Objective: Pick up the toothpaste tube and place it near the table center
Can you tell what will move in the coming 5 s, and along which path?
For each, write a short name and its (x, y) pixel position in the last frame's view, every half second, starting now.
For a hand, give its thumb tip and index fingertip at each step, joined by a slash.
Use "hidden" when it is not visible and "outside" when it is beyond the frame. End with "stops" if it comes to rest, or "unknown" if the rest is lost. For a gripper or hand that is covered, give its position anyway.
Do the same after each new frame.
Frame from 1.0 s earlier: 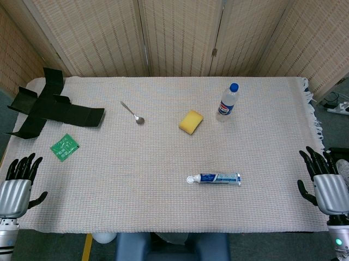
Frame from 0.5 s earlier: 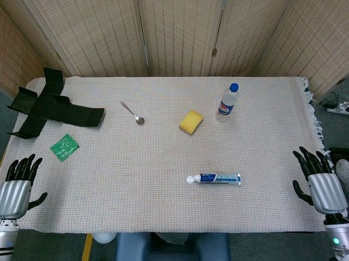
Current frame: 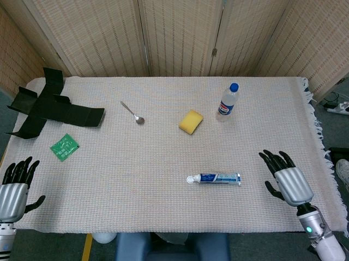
blue and white toothpaste tube: (215, 178) (215, 178) (215, 178) (214, 178) (212, 178) (199, 179) (176, 185) (165, 188) (159, 188) (151, 189) (151, 189)
left robot hand: (44, 196)/(39, 161) (43, 198)/(36, 163) (41, 200)/(35, 164) (42, 199)/(37, 164) (47, 196)/(42, 161) (66, 187)/(65, 152) (94, 183)/(99, 149) (110, 186)/(118, 153) (119, 189)/(129, 156) (122, 193)/(134, 158) (126, 194)/(136, 161)
right robot hand: (267, 182)/(259, 153) (230, 188)/(218, 158) (219, 186)/(207, 164) (215, 185)/(207, 170) (212, 183)/(206, 171) (200, 184)/(195, 172) (177, 190)/(173, 178) (166, 193)/(162, 181) (160, 193)/(156, 181) (153, 194)/(148, 182) (151, 195)/(146, 183)

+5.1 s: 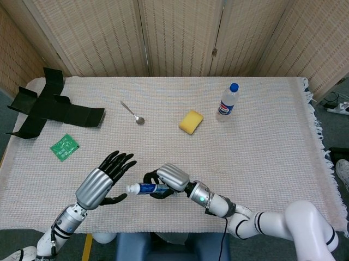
blue and white toothpaste tube: (151, 189) (154, 185) (140, 187) (134, 184) (133, 184) (134, 185) (138, 183) (153, 178) (166, 173) stops
left robot hand: (127, 195)/(136, 162) (122, 188)/(125, 150) (121, 185)/(135, 147) (135, 187)/(144, 148) (141, 190)/(148, 151) (143, 191)/(150, 153) (139, 189)/(145, 151) (122, 180)/(125, 142) (112, 176)/(113, 140) (91, 170)/(88, 135) (65, 175)/(57, 141)
right robot hand: (151, 195)/(146, 183) (153, 190)/(149, 178) (139, 192)/(135, 180) (133, 191)/(129, 178) (131, 190)/(128, 177) (132, 190)/(129, 177) (135, 189)/(132, 176) (151, 183)/(147, 172) (167, 173)/(157, 160) (199, 160)/(185, 143) (254, 165)/(246, 141)

